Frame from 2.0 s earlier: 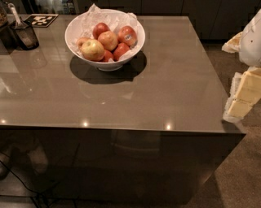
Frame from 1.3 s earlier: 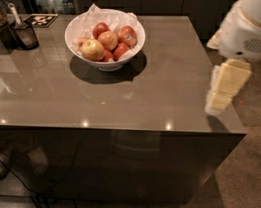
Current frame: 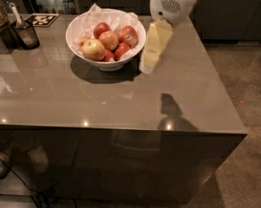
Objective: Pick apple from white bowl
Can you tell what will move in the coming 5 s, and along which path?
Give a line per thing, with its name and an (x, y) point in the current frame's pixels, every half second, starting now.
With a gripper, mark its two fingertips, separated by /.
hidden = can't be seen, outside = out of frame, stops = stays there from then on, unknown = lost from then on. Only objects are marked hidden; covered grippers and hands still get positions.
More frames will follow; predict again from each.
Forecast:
robot gripper: (146, 71)/(155, 16) (132, 58)/(143, 8) (117, 55)/(133, 7) (98, 54)/(120, 15) (80, 50)/(109, 23) (78, 49)/(108, 29) (77, 49)/(108, 30) (81, 53)/(110, 32) (81, 56)/(111, 34) (80, 59)/(110, 36) (79, 61)/(109, 38)

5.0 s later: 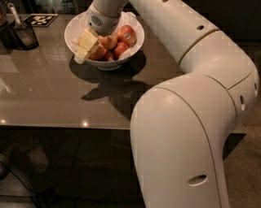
yellow-red apple: (93, 50) (92, 50) (92, 50) (90, 50) (88, 49) (90, 50) (98, 52) stops
robot gripper: (79, 61)/(109, 38) (84, 60)/(107, 41) (89, 58)/(104, 44) (88, 58)/(103, 44) (86, 56)/(100, 42) (84, 44)/(93, 37) (85, 35)/(90, 31) (86, 31)/(90, 27) (86, 27)/(90, 23) (83, 30)/(93, 21) (73, 37)/(102, 15)

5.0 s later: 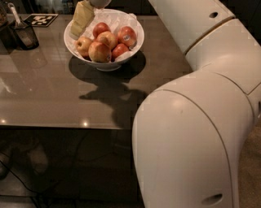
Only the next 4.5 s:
yellow-red apple: (100, 52) (100, 52) (100, 52) (100, 52) (100, 52) (100, 52) (100, 52) (99, 50) (98, 42) (97, 37)
robot gripper: (73, 37)/(102, 15) (75, 42)/(107, 17) (85, 57)/(113, 31) (89, 71)/(116, 42) (88, 71)/(115, 43) (93, 68)/(112, 46) (97, 65)/(108, 49) (97, 63)/(108, 47) (96, 55)/(107, 40) (95, 50)/(107, 35)

